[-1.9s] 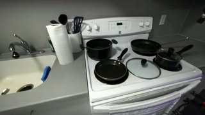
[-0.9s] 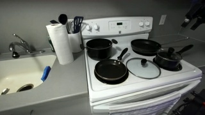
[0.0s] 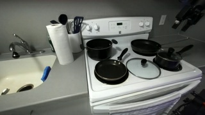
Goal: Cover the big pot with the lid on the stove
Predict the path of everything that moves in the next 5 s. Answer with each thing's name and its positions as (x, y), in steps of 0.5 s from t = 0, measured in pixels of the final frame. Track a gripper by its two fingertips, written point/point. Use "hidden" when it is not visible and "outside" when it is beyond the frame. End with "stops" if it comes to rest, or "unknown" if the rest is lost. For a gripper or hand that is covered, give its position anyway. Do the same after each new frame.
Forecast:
black two-finger gripper: (174, 28)/(183, 31) (159, 31)/(169, 35) (156, 35)/(170, 37) (154, 39)/(171, 42) (154, 43)/(171, 48) (152, 47)/(171, 53) (148, 52)/(166, 57) (144, 58)/(161, 60) (142, 61)/(157, 63) (141, 62)/(156, 65) (141, 63)/(155, 67)

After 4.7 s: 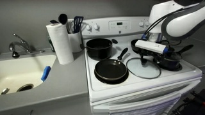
black two-finger gripper: (141, 62)/(156, 65) (140, 63)/(155, 68) (139, 62)/(153, 67) (138, 61)/(150, 67) (137, 60)/(149, 67) (138, 60)/(150, 67) (140, 62)/(149, 66) (142, 63)/(149, 65) (143, 63)/(149, 65) (142, 62)/(148, 64) (142, 61)/(148, 62)

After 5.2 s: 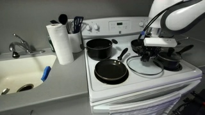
large glass lid with black knob: (145, 65) (145, 66) (141, 65) (140, 65) (140, 65) (143, 62) (142, 56) (140, 51) (135, 44) (134, 43) (132, 43)
black two-finger gripper: (142, 60)/(148, 61) (141, 62)/(147, 61) (138, 61)/(143, 59) (137, 61)/(142, 59) (137, 61)/(142, 59) (140, 58)/(145, 56) (140, 53)/(144, 51) (139, 47)/(143, 45) (134, 40)/(137, 38) (132, 40)/(135, 38) (131, 39)/(134, 38)

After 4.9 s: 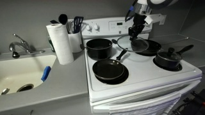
large glass lid with black knob: (133, 44) (128, 40) (121, 38) (115, 38) (109, 38) (105, 37) (99, 37) (97, 38) (98, 40) (99, 41) (99, 42)
black two-finger gripper: (132, 40)/(135, 38) (127, 36)/(129, 35) (121, 35)/(123, 34) (114, 35)/(116, 33) (109, 35)/(110, 33) (105, 34)/(106, 32) (99, 33)/(100, 31) (97, 35)/(98, 33) (98, 37)/(99, 35) (99, 38)/(99, 36) (99, 39)/(100, 36)

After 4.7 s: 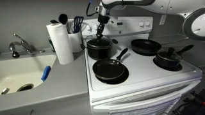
black two-finger gripper: (99, 38)/(100, 36) (99, 39)/(100, 37) (101, 39)/(102, 37) (102, 40)/(103, 37) (102, 40)/(103, 37) (102, 40)/(103, 37) (102, 40)/(103, 37) (102, 42)/(103, 36) (102, 38)/(103, 33) (101, 33)/(103, 28) (101, 28)/(103, 24)

